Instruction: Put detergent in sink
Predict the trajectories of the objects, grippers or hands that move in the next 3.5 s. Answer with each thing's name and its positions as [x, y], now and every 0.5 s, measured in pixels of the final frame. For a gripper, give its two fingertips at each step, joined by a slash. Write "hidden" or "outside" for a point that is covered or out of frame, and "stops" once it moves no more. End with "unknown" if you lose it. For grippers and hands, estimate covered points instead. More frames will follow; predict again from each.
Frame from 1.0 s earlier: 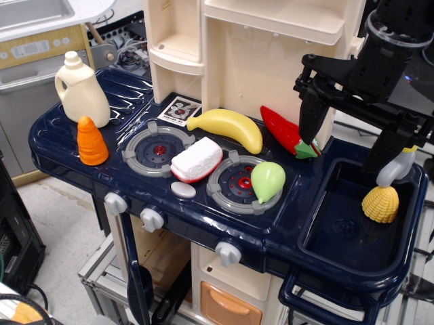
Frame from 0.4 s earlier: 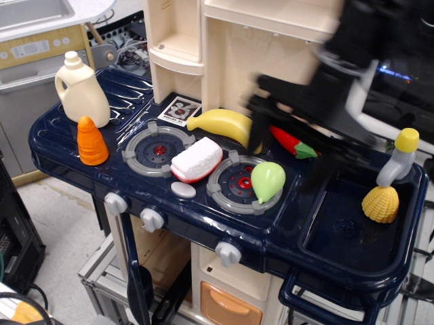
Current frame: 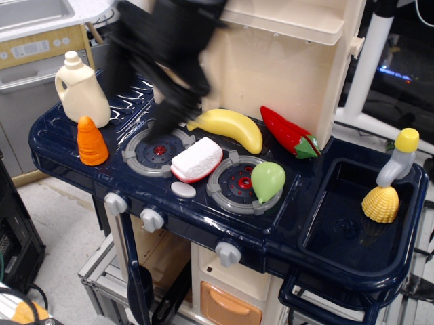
cream detergent bottle: [83, 93] [83, 93] [83, 93] [83, 93] [84, 91] [86, 88] [126, 88] [223, 92]
black robot gripper: [110, 97]/[153, 139] [52, 55]/[61, 83] [56, 38]/[57, 65] [74, 40]/[57, 71] [83, 46]/[64, 76] [90, 53]/[72, 81] [127, 58]/[120, 84] [210, 58]/[226, 83]

